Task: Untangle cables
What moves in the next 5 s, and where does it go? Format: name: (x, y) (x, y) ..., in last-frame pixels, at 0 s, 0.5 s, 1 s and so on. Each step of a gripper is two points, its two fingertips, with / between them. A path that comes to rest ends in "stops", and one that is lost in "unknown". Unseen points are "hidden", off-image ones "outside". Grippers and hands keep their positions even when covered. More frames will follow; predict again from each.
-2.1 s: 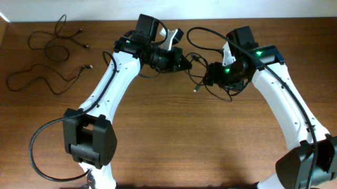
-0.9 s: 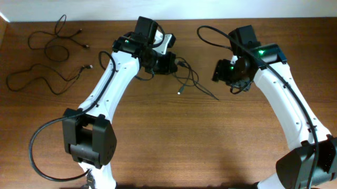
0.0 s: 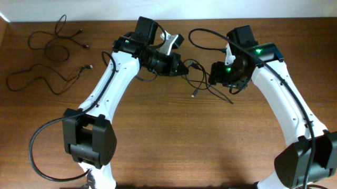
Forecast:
black USB cable: (203, 82) (191, 84) (189, 87) (210, 89) (210, 89) (193, 91) (175, 89) (187, 90) (198, 90) (196, 86) (185, 91)
robot's left gripper: (187, 71)/(187, 71) (178, 78)/(178, 78) (184, 69)/(184, 69) (197, 71)/(197, 71) (186, 79)/(186, 79) (169, 79)/(169, 79) (179, 72)/(179, 72) (196, 70)/(197, 70) (194, 66)/(194, 66) (197, 69)/(198, 68) (191, 73)/(200, 70)
robot's right gripper: (211, 80)/(227, 83) (231, 84)/(244, 88) (223, 80)/(239, 86) (207, 80)/(223, 84) (223, 87)/(236, 92) (236, 90)/(256, 99) (225, 85)/(247, 93) (209, 87)/(232, 93) (201, 88)/(221, 92) (216, 85)/(234, 90) (213, 84)/(235, 91)

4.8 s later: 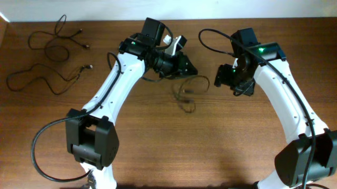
black USB cable: (186, 90) (183, 91) (181, 91) (181, 91) (189, 76) (196, 66) (199, 70) (198, 67) (206, 73) (218, 83) (197, 95)
robot's left gripper: (191, 74)/(197, 72) (167, 79)/(180, 79) (138, 77)/(157, 75) (150, 80)/(156, 80) (171, 46)/(171, 46) (195, 48)/(195, 48) (196, 52)/(196, 52) (176, 48)/(177, 48) (141, 45)/(164, 50) (158, 45)/(180, 58) (176, 40)/(194, 50)
robot's right gripper: (217, 84)/(237, 90) (212, 84)/(235, 92) (212, 84)/(236, 92) (212, 83)/(236, 92) (199, 78)/(221, 86) (205, 78)/(228, 87) (214, 76)/(228, 83) (222, 81)/(222, 81) (235, 70)/(235, 70) (226, 73)/(226, 73) (209, 83)/(210, 83)

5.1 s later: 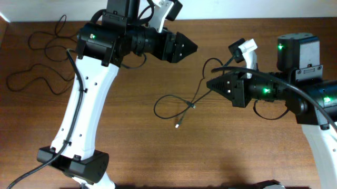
black USB cable: (193, 98) (192, 100) (185, 105) (181, 109) (189, 102) (181, 75) (181, 59) (154, 70) (105, 84) (85, 90) (71, 95)
robot's left gripper: (179, 40)/(196, 48) (192, 46)/(197, 74) (202, 49)/(202, 76) (210, 61)/(209, 72) (210, 65)/(210, 65) (185, 33)/(185, 33) (166, 26)/(166, 26) (129, 41)/(129, 41) (74, 62)/(74, 62) (62, 62)/(62, 62) (41, 74)/(41, 74)
robot's right gripper: (209, 84)/(209, 84) (207, 87)/(207, 87) (203, 91)/(203, 91) (197, 97)/(197, 96) (200, 96)/(204, 93) (207, 89)/(231, 84) (225, 83)/(254, 88) stops

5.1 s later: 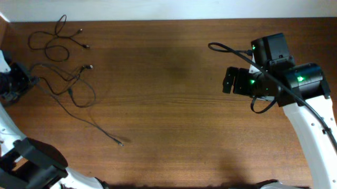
black USB cable: (68, 96) (55, 109) (44, 121) (45, 122) (45, 122) (46, 122) (48, 125) (52, 129) (55, 130) (54, 130) (48, 133)
robot's left gripper: (38, 79)/(38, 79) (21, 104)/(21, 104) outside/(3, 121) outside/(4, 114) (27, 110)/(42, 89) (45, 113)/(54, 102) (57, 109)/(57, 109) (56, 122)/(56, 122) (53, 120)/(53, 120) (42, 135)/(47, 131) (20, 141)/(41, 122)
robot's right gripper: (224, 83)/(254, 89) (224, 82)/(254, 88) (224, 82)/(253, 88) (224, 82)/(253, 88) (220, 82)/(248, 88) stops

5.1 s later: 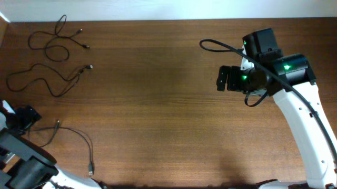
black USB cable: (46, 134) (43, 133) (42, 133) (40, 132) stops
robot's left gripper: (18, 139)/(39, 120) (21, 125)/(24, 122) (14, 132)/(18, 129) (6, 133)/(27, 114) outside/(8, 67) (70, 76)/(84, 56) (93, 74)/(113, 58) (98, 75)/(117, 60) (137, 83)/(162, 84) (108, 108)/(138, 115) (102, 116)/(133, 124)
robot's right gripper: (218, 82)/(246, 86) (217, 82)/(245, 87) (217, 82)/(244, 86) (217, 82)/(244, 86) (215, 82)/(242, 86) (211, 83)/(238, 88) (212, 84)/(239, 88) (223, 99)/(253, 103) (247, 122)/(281, 126) (250, 131)/(282, 135) (249, 130)/(281, 134)

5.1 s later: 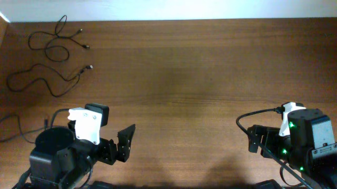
robot's left gripper: (102, 116)/(133, 124) (102, 116)/(133, 124) (102, 116)/(133, 124) (102, 116)/(133, 124) (101, 116)/(133, 124) (101, 116)/(133, 124) (101, 116)/(133, 124) (101, 116)/(133, 124) (101, 129)/(132, 136) (100, 146)/(130, 153) (100, 146)/(130, 153)
robot's right gripper: (249, 130)/(281, 134) (249, 130)/(281, 134) (252, 133)/(284, 137) (267, 138)/(300, 147) (264, 120)/(296, 125) (253, 114)/(281, 114) (249, 114)/(279, 111) (246, 114)/(274, 113) (245, 115)/(274, 113) (246, 115)/(275, 113) (248, 114)/(277, 113)

